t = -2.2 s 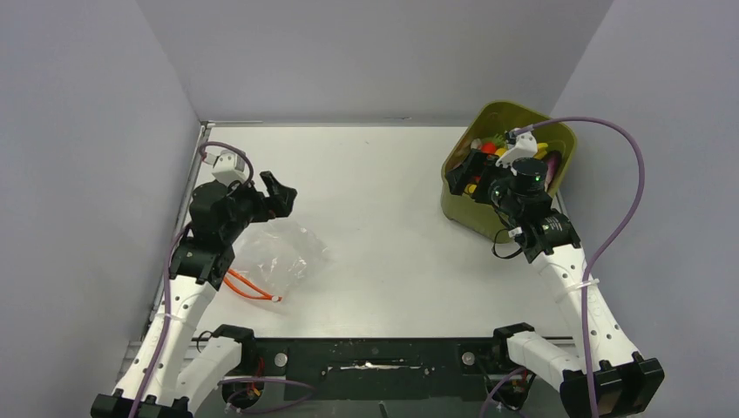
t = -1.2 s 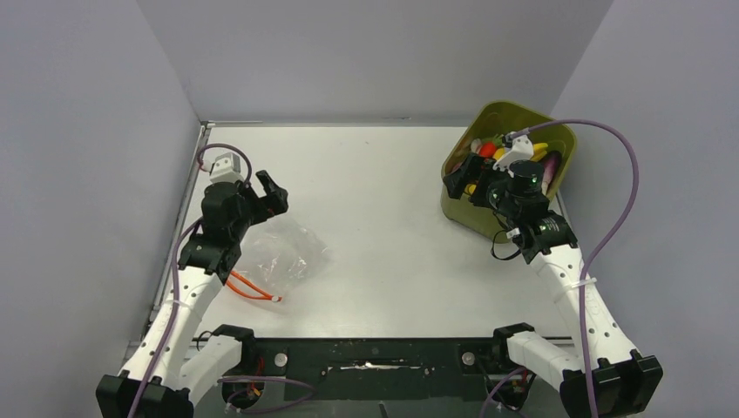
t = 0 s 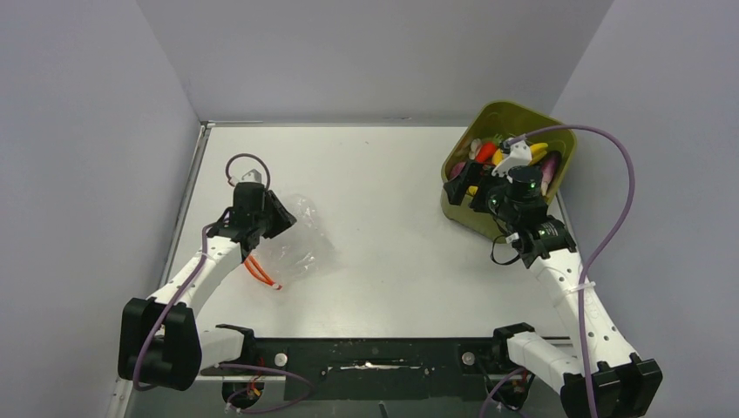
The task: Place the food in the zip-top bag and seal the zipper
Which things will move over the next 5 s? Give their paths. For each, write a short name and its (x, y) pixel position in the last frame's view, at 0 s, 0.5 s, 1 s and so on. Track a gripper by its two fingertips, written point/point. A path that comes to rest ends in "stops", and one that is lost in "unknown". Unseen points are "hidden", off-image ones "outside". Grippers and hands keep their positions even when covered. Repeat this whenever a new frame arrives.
clear zip-top bag with orange zipper: (289, 240) (306, 229) (317, 222) (319, 221) (320, 223) (334, 223) (345, 217) (345, 217) (346, 216) (351, 209) (349, 200)
robot's left gripper: (290, 222)/(293, 220) (302, 212)/(302, 212) (311, 204)/(311, 204) (310, 205)/(310, 205) (309, 206)/(309, 206) (294, 215)/(309, 208) (277, 233)/(287, 223) (247, 221)/(265, 209) (206, 226)/(232, 210) (197, 230)/(223, 212) (208, 226)/(232, 211)
robot's right gripper: (447, 185)/(477, 189) (413, 203)/(435, 204) (358, 224)/(372, 221) (335, 230)/(356, 225) (338, 226)/(349, 223) (373, 220)/(373, 220) (383, 213)/(399, 213) (330, 202)/(355, 196) (306, 221)/(335, 207) (314, 213)/(337, 199) (345, 207)/(345, 207)

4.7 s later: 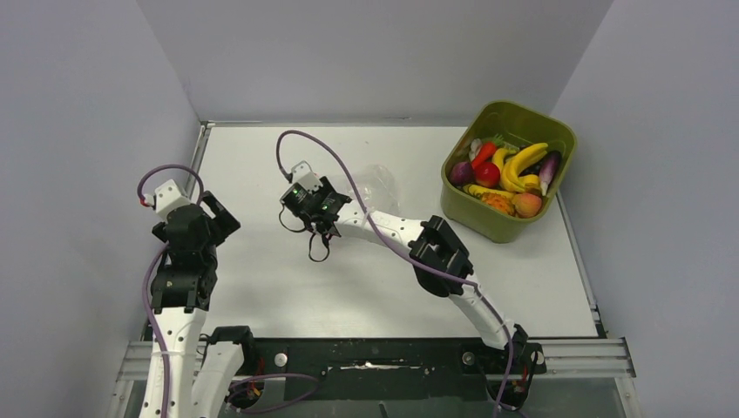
clear zip-top bag with orange zipper: (356, 202) (342, 198) (333, 202) (327, 205) (327, 204) (323, 200) (320, 201) (320, 205) (316, 208) (310, 208) (298, 215)
robot's left gripper: (197, 230)/(224, 212) (232, 222)/(252, 210) (286, 210)/(297, 201) (299, 203)/(307, 195) (302, 197)/(302, 197) (298, 188)/(298, 188) (297, 185)/(297, 185) (303, 193)/(303, 193) (299, 201)/(299, 201) (272, 186)/(272, 186) (298, 204)/(298, 204)
robot's right gripper: (328, 208)/(337, 202) (344, 200)/(344, 200) (339, 197)/(339, 197) (333, 202)/(333, 202) (333, 203)/(340, 201) (346, 188)/(346, 188) (346, 197)/(354, 196) (368, 170)/(394, 166) (463, 152)/(486, 154) (505, 164)/(524, 167) (509, 163)/(530, 168)

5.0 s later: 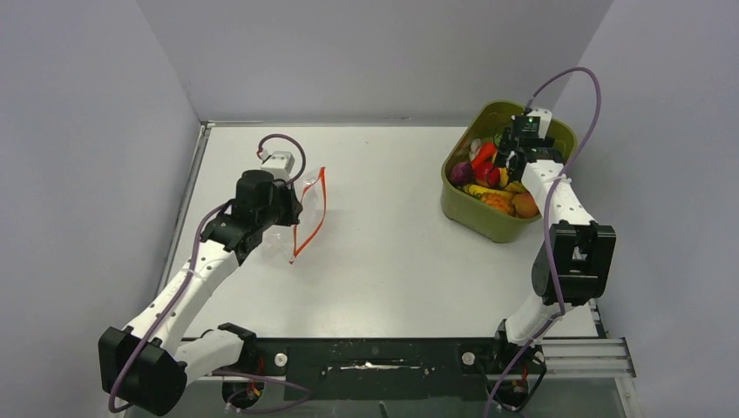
clear zip-top bag with orange zipper: (297, 216) (298, 213) (297, 213) (297, 214) (297, 214) (299, 214) (306, 214) (330, 214) (346, 213) stops
yellow banana bunch: (522, 165) (522, 165) (523, 166) (524, 166) (531, 160) (508, 147) (466, 136) (405, 144) (363, 156) (354, 171) (345, 186)
robot's left gripper: (301, 206)/(301, 206) (305, 202)/(305, 202) (305, 202)/(305, 202) (305, 203)/(305, 203) (305, 203)/(305, 203) (305, 204)/(305, 204) (312, 203)/(312, 203) (319, 203)/(319, 203) (325, 199)/(325, 199) (329, 201)/(329, 201) (332, 199)/(332, 199)
robot's right gripper: (509, 163)/(531, 168) (508, 164)/(528, 170) (512, 166)/(527, 170) (514, 166)/(520, 168) (517, 160)/(523, 162) (501, 144)/(507, 146) (460, 144)/(466, 144) (402, 158)/(406, 154) (365, 181)/(367, 175) (347, 191)/(347, 185) (346, 204)/(346, 199)

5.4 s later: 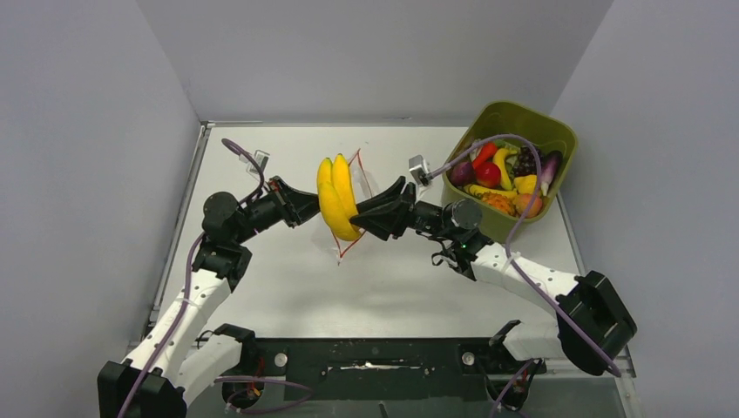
clear zip-top bag with orange zipper: (346, 210) (346, 213) (335, 214) (319, 212) (302, 212) (298, 214) (299, 216) (305, 219) (316, 220) (321, 227) (329, 232)
yellow banana bunch: (337, 199) (346, 229) (353, 244) (354, 243) (356, 241) (355, 241) (362, 234) (375, 222) (372, 200) (352, 206) (339, 220)
robot's left gripper: (331, 199)/(331, 199) (331, 198)/(331, 198) (322, 207)/(322, 207) (301, 208)/(301, 208) (284, 205)/(284, 205) (281, 207)/(281, 207) (283, 208)/(283, 208) (294, 209)/(294, 209) (305, 210)/(305, 210) (314, 215)/(314, 215) (322, 219)/(322, 219)
robot's right gripper: (351, 216)/(353, 209) (354, 213)/(357, 208) (355, 208)/(367, 200) (375, 226)/(399, 228) (368, 210)/(390, 221) (368, 222)/(380, 227) (378, 215)/(388, 218) (386, 197)/(396, 197) (379, 177)/(389, 171) (346, 198)/(351, 185) (334, 216)/(337, 203)

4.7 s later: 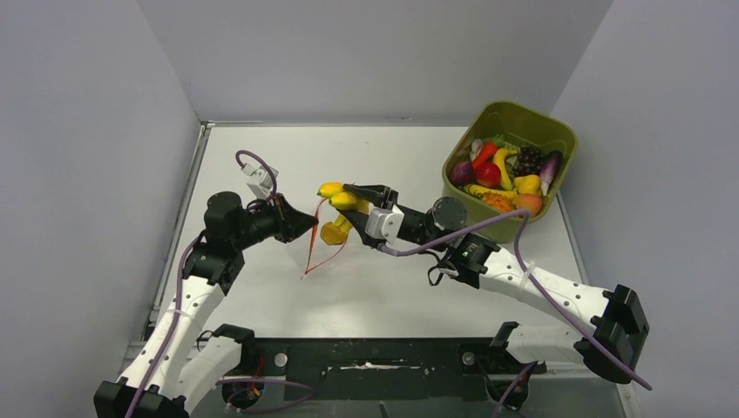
clear zip-top bag with orange zipper: (323, 231) (334, 232) (338, 233) (341, 243) (333, 245) (327, 246) (325, 245) (324, 243) (326, 244) (311, 191) (318, 207)
yellow banana bunch: (343, 210) (336, 229) (338, 234) (347, 243) (336, 245) (329, 247) (328, 245) (328, 244) (327, 245) (316, 191) (311, 199)
robot's left gripper: (317, 219)/(317, 219) (326, 219)/(326, 219) (329, 219)/(329, 219) (329, 219)/(329, 219) (329, 221)/(329, 221) (326, 216)/(326, 216) (325, 214)/(325, 214) (324, 213)/(324, 213) (324, 214)/(324, 214) (287, 166)/(287, 166) (300, 208)/(300, 208)
robot's right gripper: (338, 203)/(342, 189) (333, 228)/(335, 216) (338, 233)/(342, 221) (345, 239)/(352, 219) (351, 225)/(363, 206) (367, 211)/(382, 209) (354, 220)/(367, 220) (347, 217)/(360, 218) (350, 221)/(355, 221) (333, 181)/(333, 181) (346, 212)/(346, 212)

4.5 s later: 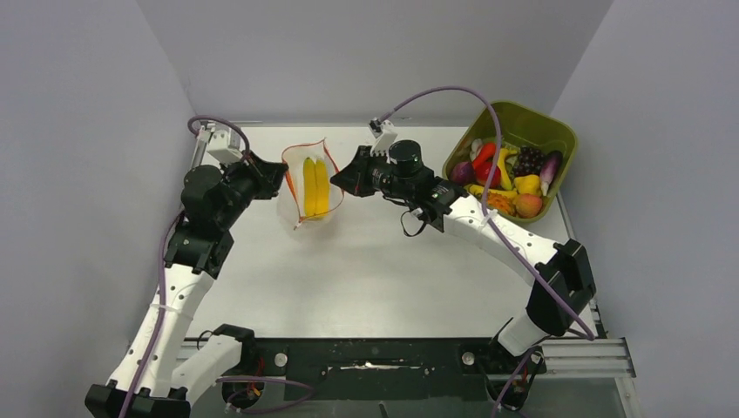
clear zip-top bag with orange zipper: (311, 188) (318, 209) (323, 218) stops
yellow banana bunch: (315, 188) (311, 200) (308, 205) (310, 205) stops
robot's left gripper: (285, 164)/(285, 164) (301, 209)/(301, 209) (314, 208)/(314, 208) stops
robot's right gripper: (333, 180)/(333, 180) (347, 212)/(347, 212) (354, 212)/(363, 211) (378, 184)/(399, 180) (438, 154)/(460, 154) (495, 151)/(515, 153) (483, 159)/(508, 160) (476, 166)/(506, 167) (475, 176)/(502, 176) (477, 175)/(500, 176) (483, 162)/(505, 164)

